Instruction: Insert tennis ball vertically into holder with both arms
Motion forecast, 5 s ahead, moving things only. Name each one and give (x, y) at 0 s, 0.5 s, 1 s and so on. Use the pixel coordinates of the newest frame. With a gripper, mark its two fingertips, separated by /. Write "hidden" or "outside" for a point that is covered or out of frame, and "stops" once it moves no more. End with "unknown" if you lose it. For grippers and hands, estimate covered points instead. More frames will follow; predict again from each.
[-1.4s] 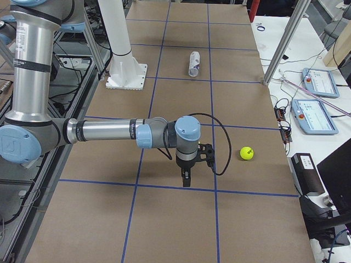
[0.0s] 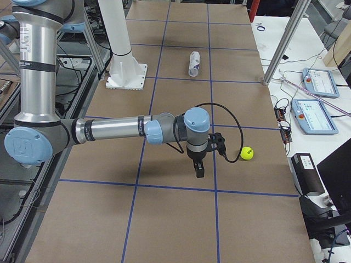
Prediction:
robot's left gripper: outside outside (215, 5)/(209, 9) (217, 21)/(208, 24) (205, 41)/(194, 42) (200, 50)/(188, 49) (200, 60)/(187, 61) (202, 64)/(190, 65) (201, 68)/(189, 69) (201, 71)/(189, 72) (201, 72)/(189, 73)

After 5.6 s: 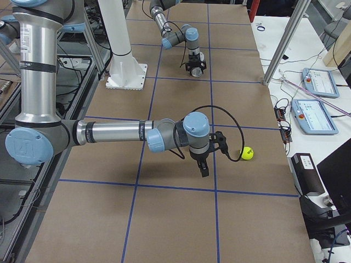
clear tennis ball can: (197, 64) (200, 62) (203, 60) (206, 57) (207, 53) (212, 53) (216, 53) (213, 57) (209, 61) (206, 65) (206, 65)
robot's left gripper: (202, 74)/(191, 75) (202, 74)/(192, 75) (208, 69)/(197, 71) (215, 61)/(204, 65) (218, 48)/(207, 52) (223, 41)/(214, 43) (225, 41)/(216, 42) (218, 50)/(210, 52) (214, 53)/(206, 56) (213, 54)/(205, 57) (212, 55)/(204, 58)
robot's right gripper: (198, 155)/(204, 173) (198, 155)/(204, 173) (198, 155)/(204, 173) (198, 155)/(204, 172) (198, 154)/(204, 172) (198, 153)/(204, 171) (198, 153)/(204, 170) (199, 152)/(205, 169) (199, 151)/(205, 169) (203, 146)/(207, 163) (204, 124)/(205, 140)

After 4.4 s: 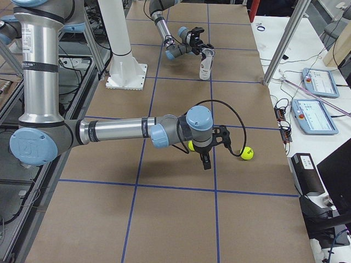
yellow tennis ball: (194, 145) (194, 145) (194, 145) (194, 145) (194, 145) (194, 144) (196, 141) (197, 138) (204, 113) (208, 86) (209, 63)
robot's right gripper: (202, 147)/(207, 165) (204, 127)/(205, 143) (203, 122)/(202, 136) (201, 129)/(201, 142) (199, 132)/(199, 145) (196, 135)/(196, 148) (194, 138)/(194, 150) (195, 137)/(196, 146) (203, 110)/(203, 119) (207, 77)/(206, 87) (209, 58)/(207, 69)

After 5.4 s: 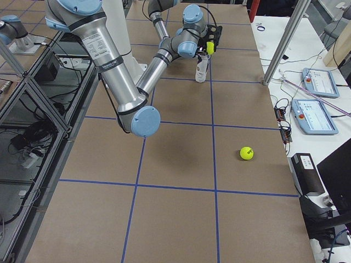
yellow tennis ball: (209, 48) (207, 45) (205, 42) (205, 42) (204, 43) (204, 46) (203, 48) (202, 49) (201, 49) (200, 65) (200, 76)
robot's right gripper: (209, 44)/(206, 54) (208, 38)/(205, 48) (206, 38)/(202, 47) (205, 39)/(202, 47) (205, 40)/(201, 48) (205, 43)/(201, 51) (204, 45)/(201, 52) (203, 46)/(199, 53) stops

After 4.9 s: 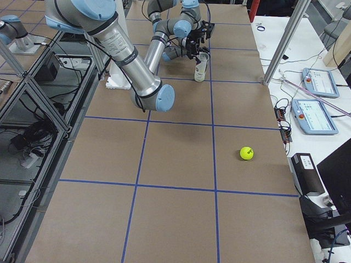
robot's right gripper: (202, 44)/(198, 55) (202, 44)/(198, 55) (203, 46)/(200, 57) (205, 51)/(203, 62) (209, 57)/(207, 68) (215, 68)/(215, 79) (218, 78)/(220, 89) (227, 103)/(231, 115) (235, 129)/(239, 142) (245, 143)/(249, 156) (251, 144)/(255, 157)

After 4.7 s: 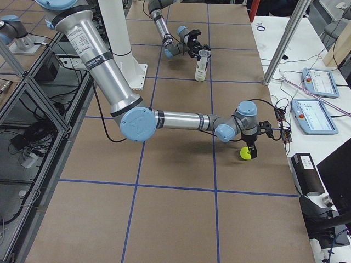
yellow tennis ball with logo: (247, 153) (247, 154) (247, 154) (247, 152) (247, 135) (245, 117) (234, 94) (224, 71) (215, 59) (207, 50) (203, 51)
robot's right gripper: (249, 144)/(253, 157) (250, 146)/(254, 158) (246, 147)/(251, 159) (245, 151)/(249, 160) (247, 137)/(250, 147) (246, 112)/(248, 122) (238, 88)/(238, 97) (225, 68)/(223, 77) (213, 50)/(211, 59) (206, 44)/(203, 51) (204, 44)/(201, 52)

